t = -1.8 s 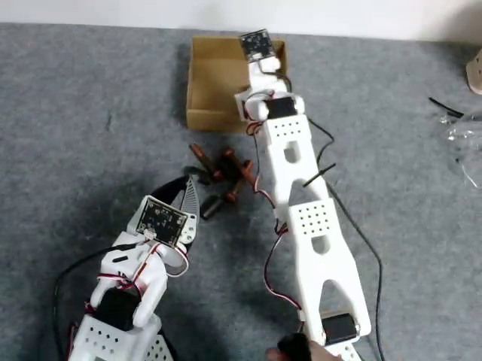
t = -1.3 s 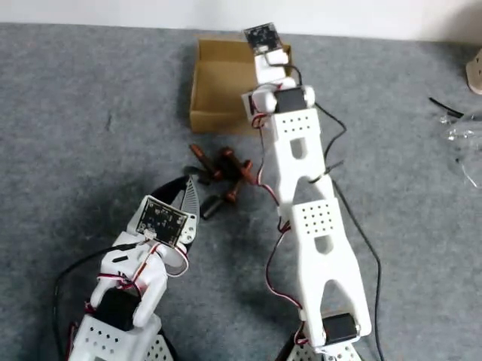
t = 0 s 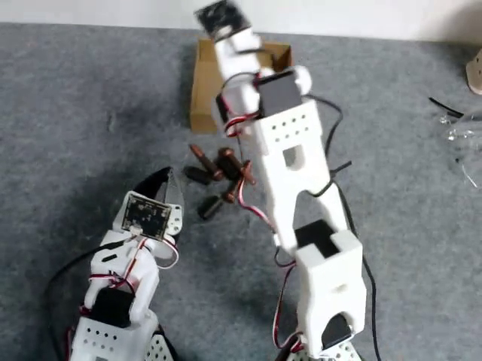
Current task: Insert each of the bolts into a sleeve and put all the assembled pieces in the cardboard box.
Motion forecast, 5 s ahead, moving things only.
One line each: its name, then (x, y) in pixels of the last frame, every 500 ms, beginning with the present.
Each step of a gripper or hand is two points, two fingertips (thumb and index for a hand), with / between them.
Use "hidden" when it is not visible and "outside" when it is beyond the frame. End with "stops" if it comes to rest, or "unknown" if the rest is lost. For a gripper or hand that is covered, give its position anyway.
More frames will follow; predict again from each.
black sleeve: (229, 168) hidden hidden hidden hidden hidden hidden hidden hidden (270, 126) (303, 168)
right gripper: (231, 119)/(252, 111) (215, 153)/(233, 144) (215, 162)/(231, 153) (221, 163)/(237, 154) (222, 168)/(238, 159) (222, 170)/(237, 161) (222, 170)/(235, 162) (225, 170)/(237, 163) (234, 149)/(247, 143) (263, 135)/(278, 129) (299, 174)/(315, 170)

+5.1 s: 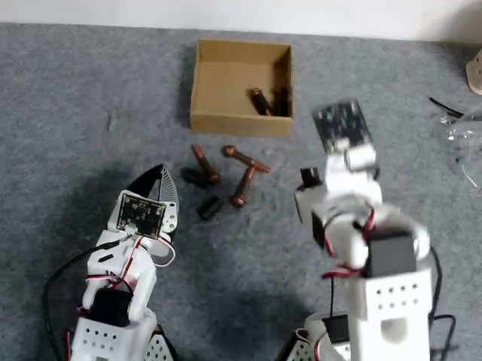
black sleeve: (311, 179) (317, 217) (318, 209) (318, 208) (318, 208) (318, 206) stops
left gripper: (161, 164)/(165, 165) (162, 164)/(166, 165) (166, 165)/(170, 166) (166, 168)/(170, 169) (158, 158)/(162, 158) (199, 154)/(204, 156) (219, 162)/(233, 162) (225, 162)/(242, 153) (228, 165)/(244, 152) (228, 160)/(244, 147) (227, 159)/(242, 145)
right gripper: (306, 185)/(322, 181) (308, 221)/(325, 218) (309, 211)/(326, 208) (309, 209)/(326, 206) (309, 209)/(326, 206) (309, 207)/(327, 204) stops

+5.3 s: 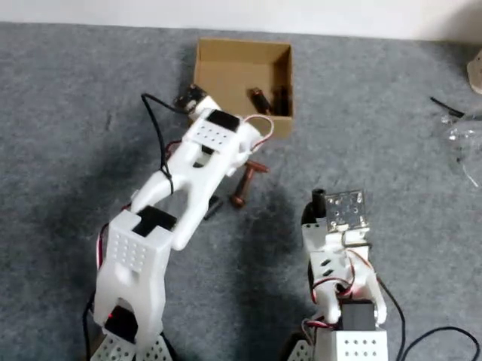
black sleeve: (319, 203) (319, 203) (319, 203) (319, 203) (319, 203) (319, 203) (319, 203) (319, 203) (299, 197) (280, 191) (261, 185)
copper bolt: (246, 159) (246, 159) (246, 165) (247, 171) (250, 181) (242, 181) (211, 194) (187, 148) (192, 149) (196, 150) (201, 150)
left gripper: (225, 161)/(240, 147) (230, 160)/(240, 150) (233, 161)/(243, 153) (236, 162)/(246, 157) (245, 167)/(255, 166) (241, 166)/(251, 168) (215, 177)/(224, 181) (184, 143)/(194, 149) (187, 142)/(201, 145) (190, 142)/(208, 141) (193, 141)/(215, 138)
right gripper: (310, 204)/(327, 202) (310, 204)/(327, 202) (310, 204)/(327, 202) (310, 204)/(327, 202) (310, 204)/(327, 202) (310, 204)/(327, 202) (310, 204)/(327, 202) (310, 204)/(327, 202) (290, 198)/(307, 194) (271, 192)/(287, 187) (252, 187)/(267, 179)

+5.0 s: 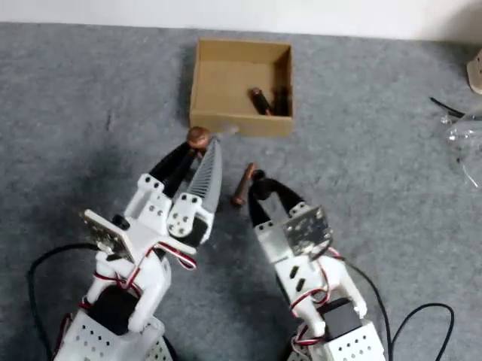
black sleeve: (261, 185) (240, 191) (229, 202) (233, 199) (238, 197) (242, 194) (245, 194) (250, 188) (261, 181) (270, 179) (273, 178)
copper bolt: (201, 150) (207, 156) (208, 159) (214, 166) (221, 172) (230, 186) (246, 195) (250, 188) (261, 180) (270, 178) (273, 177)
left gripper: (193, 141)/(215, 138) (200, 147)/(223, 145) (200, 150)/(222, 147) (207, 158)/(228, 154) (214, 165)/(233, 160) (221, 178)/(242, 171) (224, 171)/(261, 183) (199, 156)/(216, 162) (191, 155)/(195, 156) (195, 161)/(199, 162) (194, 161)/(197, 162)
right gripper: (252, 187)/(267, 179) (230, 193)/(246, 183) (218, 202)/(233, 191) (223, 200)/(239, 189) (228, 198)/(244, 187) (233, 195)/(249, 185) (236, 194)/(252, 185) (240, 188)/(257, 178) (250, 180)/(267, 171) (259, 177)/(276, 169) (263, 176)/(280, 168)

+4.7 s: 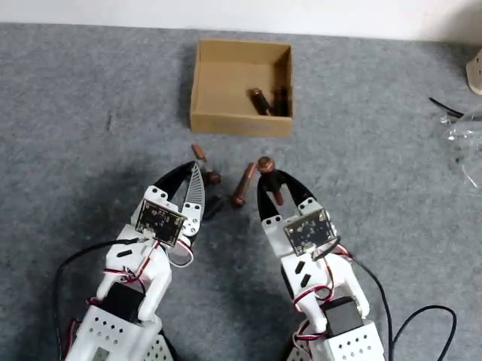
black sleeve: (271, 180) (275, 177) (276, 178) (275, 182) (270, 150) (267, 117) (267, 102) (267, 87) hidden (258, 90) (261, 92)
copper bolt: (271, 179) (275, 176) (276, 177) (275, 181) (270, 149) (267, 117) (267, 102) (267, 87) hidden (258, 89) (259, 90)
right gripper: (260, 178)/(277, 170) (264, 174)/(282, 167) (265, 176)/(283, 168) (265, 180)/(282, 173) (261, 151)/(277, 144) (260, 120)/(275, 114) (260, 105)/(276, 99) (261, 90)/(276, 84) (260, 92)/(275, 87) (258, 95)/(275, 89) (256, 93)/(278, 86)
human hand: outside outside outside outside outside outside outside outside (303, 359)/(328, 344) (303, 358)/(330, 340) (330, 356)/(357, 340)

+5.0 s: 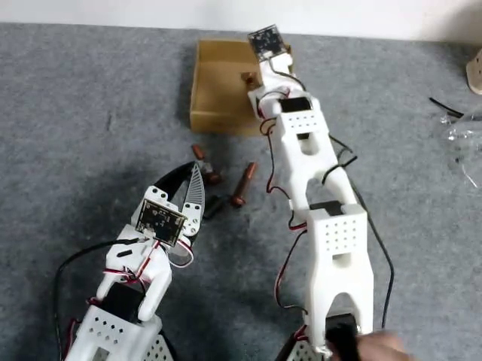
copper bolt: (259, 90) (268, 85) stops
left gripper: (194, 161)/(197, 162) (194, 161)/(197, 162) (194, 161)/(197, 162) (194, 161)/(197, 162) (194, 161)/(197, 162) (194, 161)/(197, 162) (194, 161)/(197, 162) (185, 159)/(189, 160) (92, 200)/(96, 200) (82, 216)/(87, 215) (89, 213)/(94, 213)
right gripper: (256, 93)/(278, 86) (282, 94)/(306, 89) (294, 81)/(321, 79) (301, 120)/(331, 117) (307, 159)/(341, 154) (312, 190)/(346, 185) (317, 183)/(349, 180) (319, 178)/(349, 174) (319, 178)/(349, 174) (319, 178)/(349, 174) (308, 182)/(338, 177)

